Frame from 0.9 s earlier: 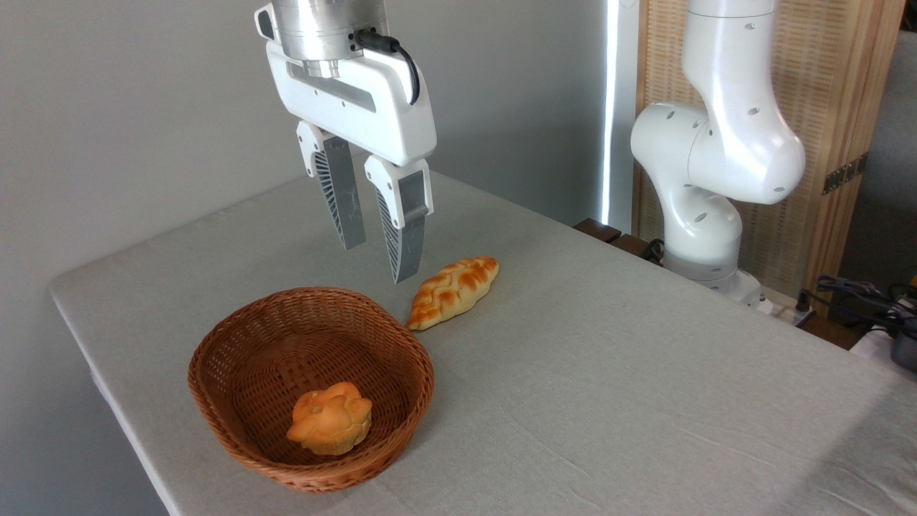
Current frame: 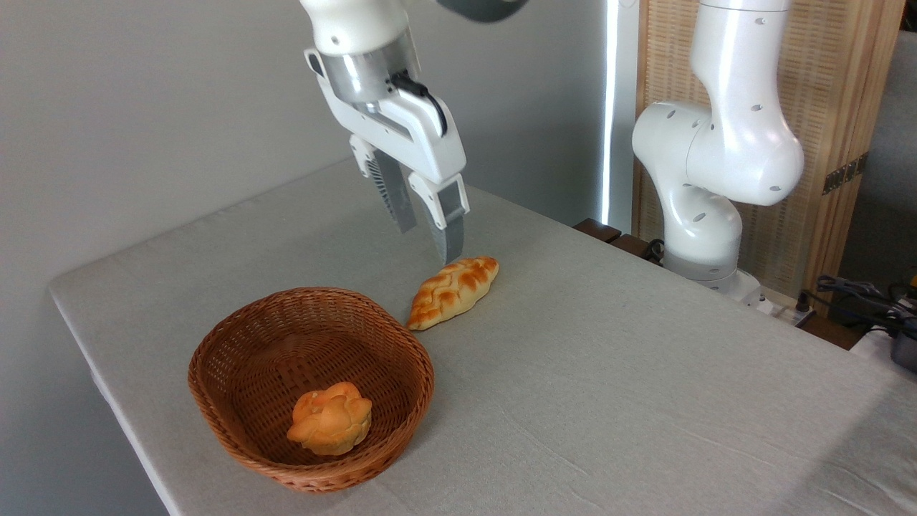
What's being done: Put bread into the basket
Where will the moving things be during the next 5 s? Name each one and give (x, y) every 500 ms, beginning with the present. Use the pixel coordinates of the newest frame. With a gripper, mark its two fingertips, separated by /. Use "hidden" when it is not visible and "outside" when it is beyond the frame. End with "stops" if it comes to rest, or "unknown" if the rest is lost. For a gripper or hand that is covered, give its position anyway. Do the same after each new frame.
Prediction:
braided bread loaf: (453, 292) (453, 292) (453, 292) (453, 292) (449, 289) (429, 270) (377, 269) (308, 297) (285, 333) (294, 335) (292, 365)
robot gripper: (408, 229)/(451, 261) (419, 252)/(460, 280) (428, 270)/(467, 296) (433, 274)/(468, 298) (433, 276)/(463, 296) (419, 259)/(437, 272) (375, 256)/(382, 268) (311, 283)/(315, 299) (291, 320)/(292, 337) (301, 324)/(304, 341) (291, 311)/(305, 345)

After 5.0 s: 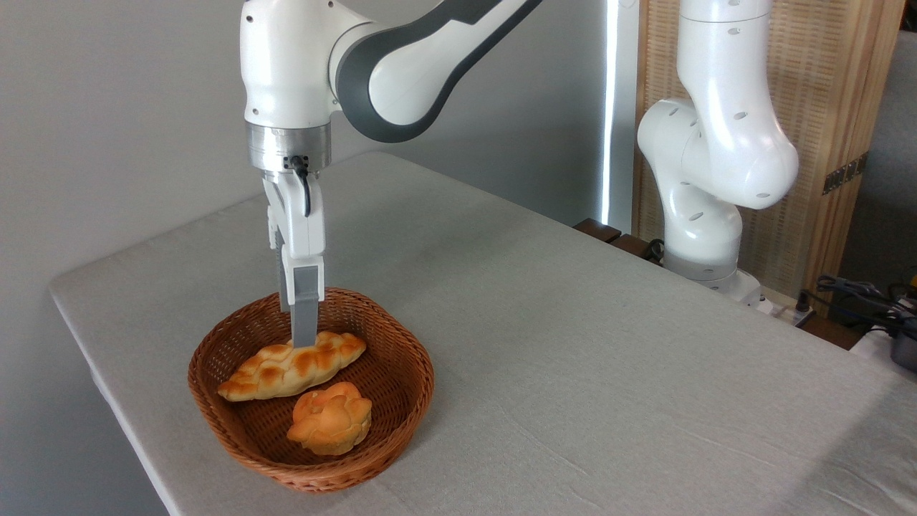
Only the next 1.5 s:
robot gripper: (291, 311)/(305, 345) (320, 247)/(351, 281) (338, 212)/(381, 245) (340, 215)/(384, 248)

